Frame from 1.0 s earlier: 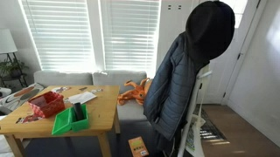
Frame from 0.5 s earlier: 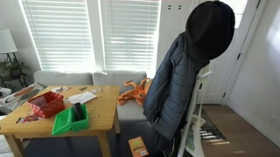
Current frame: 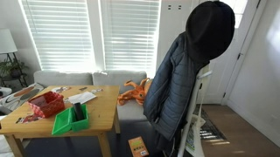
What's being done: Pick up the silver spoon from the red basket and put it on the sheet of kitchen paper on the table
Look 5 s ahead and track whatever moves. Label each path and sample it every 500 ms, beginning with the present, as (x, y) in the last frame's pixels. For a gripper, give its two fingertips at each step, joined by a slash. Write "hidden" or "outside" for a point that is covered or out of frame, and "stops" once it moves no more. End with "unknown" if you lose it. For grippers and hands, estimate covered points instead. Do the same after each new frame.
gripper: outside (10, 111)/outside (31, 92)/(13, 92) (46, 89)/(28, 90) (50, 92)/(33, 92) (52, 97)/(35, 97) (53, 102)/(36, 103) (53, 103)/(38, 104) (53, 104)/(40, 105) (54, 106)/(43, 107) (51, 107)/(48, 107)

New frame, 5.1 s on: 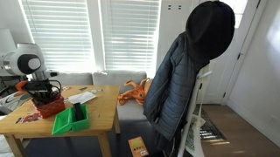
silver spoon: hidden hidden (42, 99) (41, 87) (56, 80) (68, 84) (79, 88) (82, 94) stops
gripper: (50, 107)/(48, 107) (48, 105)/(47, 105) (41, 99)/(40, 99) (40, 89)/(39, 89) (57, 80)/(56, 80) (75, 82)/(74, 82) (80, 88)/(79, 88) (83, 94)/(82, 94) (82, 99)/(81, 99) (81, 92)/(75, 93) (63, 85)/(50, 86)

